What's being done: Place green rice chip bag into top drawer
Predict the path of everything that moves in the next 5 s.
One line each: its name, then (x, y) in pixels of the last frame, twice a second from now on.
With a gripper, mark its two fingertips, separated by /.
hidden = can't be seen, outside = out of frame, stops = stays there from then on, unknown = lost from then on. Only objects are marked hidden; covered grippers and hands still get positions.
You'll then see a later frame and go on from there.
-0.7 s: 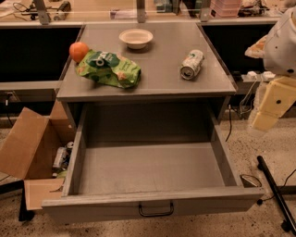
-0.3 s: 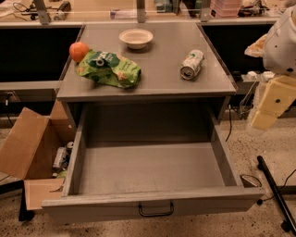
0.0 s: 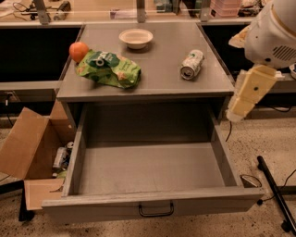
robot gripper: (233, 118)/(229, 43) (201, 98)/(203, 29) (185, 89)/(190, 25) (177, 87)/(185, 26) (162, 84)/(172, 29) (143, 81)/(155, 34) (129, 79)/(144, 36) (121, 78)/(136, 37) (118, 79)/(130, 40) (113, 81)/(123, 40) (111, 81)/(120, 47)

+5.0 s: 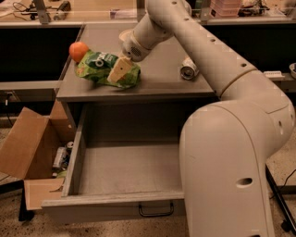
green rice chip bag: (108, 69) (107, 69) (111, 67) (114, 67) (114, 70) (117, 92) (123, 124) (131, 135) (138, 138) (151, 143) (158, 146)
robot gripper: (111, 81)/(120, 47) (112, 77)/(117, 59) (118, 75)/(122, 62) (122, 75)/(127, 61) (122, 78)/(126, 62) (126, 100)/(130, 84) (132, 131)/(136, 115) (138, 142)/(143, 127) (144, 145)/(149, 131) (156, 150)/(161, 136) (161, 152)/(166, 137)

